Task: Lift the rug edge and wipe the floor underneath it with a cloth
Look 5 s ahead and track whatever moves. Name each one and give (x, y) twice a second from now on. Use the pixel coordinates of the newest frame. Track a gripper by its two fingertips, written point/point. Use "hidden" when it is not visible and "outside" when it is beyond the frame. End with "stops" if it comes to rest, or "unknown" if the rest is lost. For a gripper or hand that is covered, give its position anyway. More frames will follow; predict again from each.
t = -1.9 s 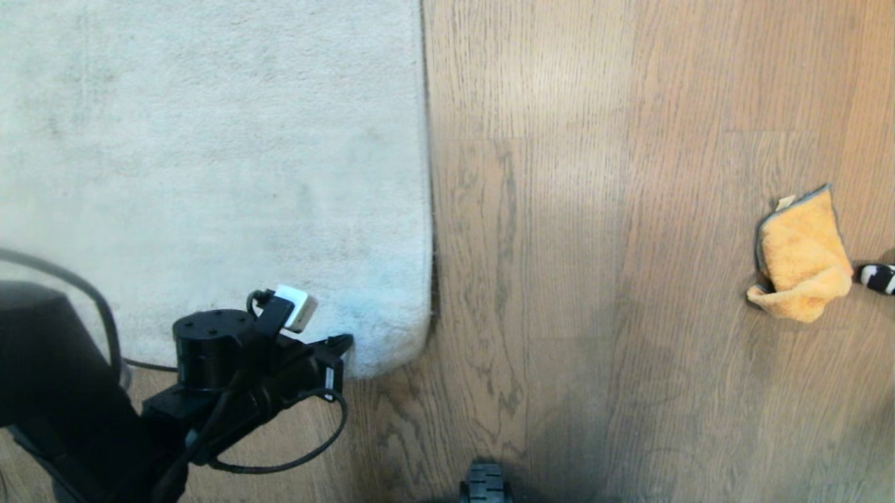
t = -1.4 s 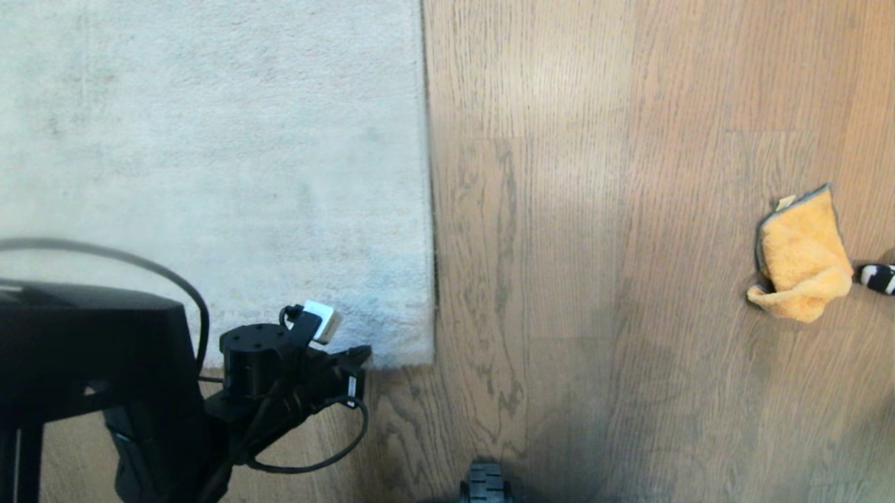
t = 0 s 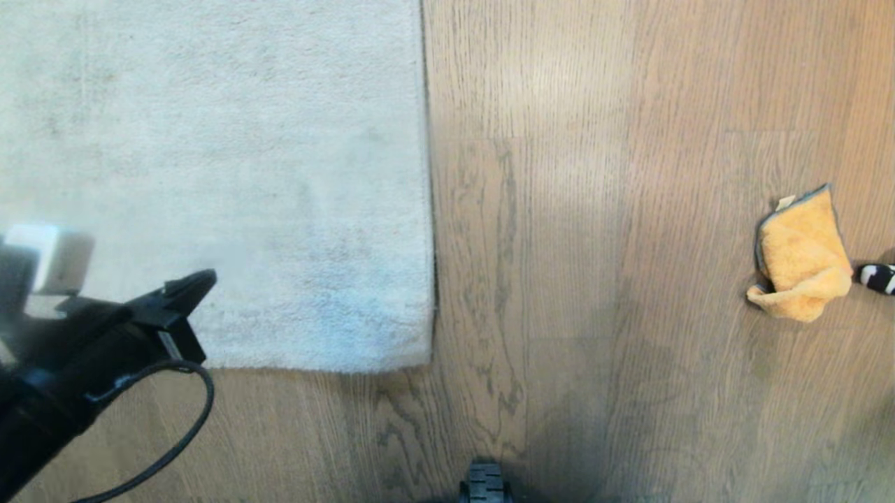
robot's left gripper: (217, 280)/(219, 281) (91, 388)/(93, 389) (66, 487)/(69, 487) outside stops

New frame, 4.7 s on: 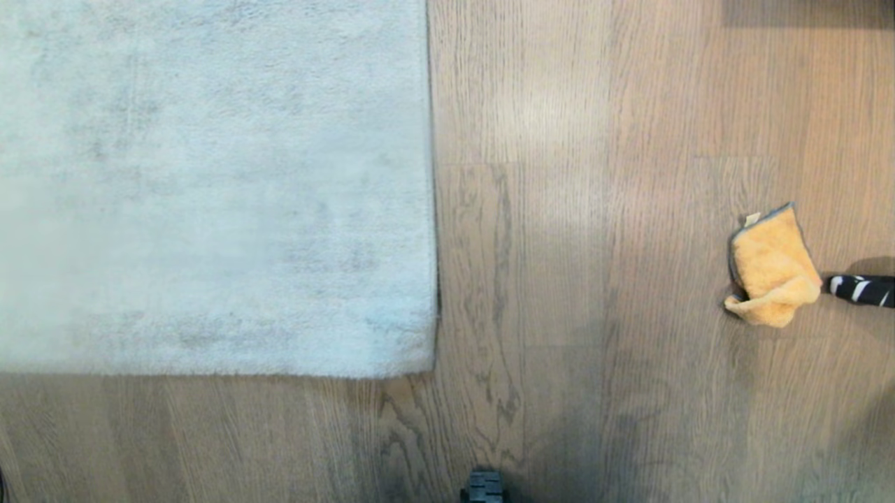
light grey rug: (217, 189) (218, 193) (219, 198) (220, 204) (223, 212) (228, 224) (236, 240) (244, 260) (248, 285) (251, 308) (250, 317)

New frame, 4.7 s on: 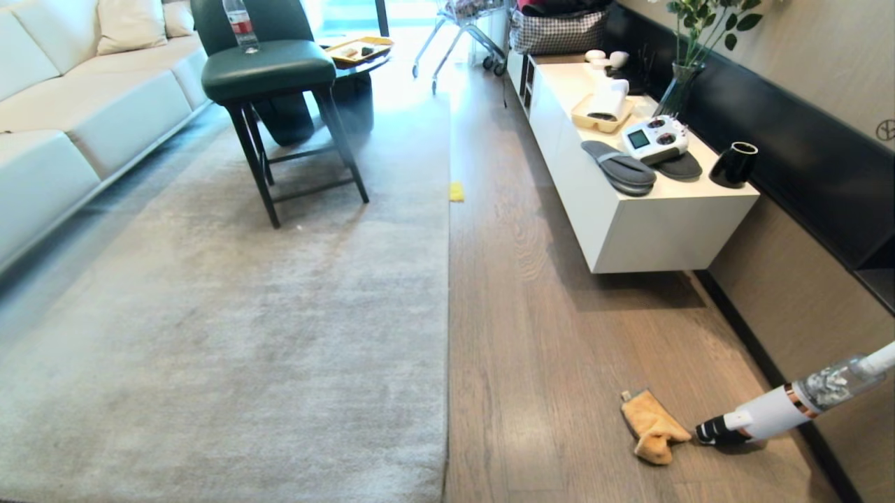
light grey rug: (250, 314) (250, 319) (250, 319) (251, 320) (252, 321) (252, 324) (253, 327) (256, 332) (260, 339) (264, 344) (267, 348)

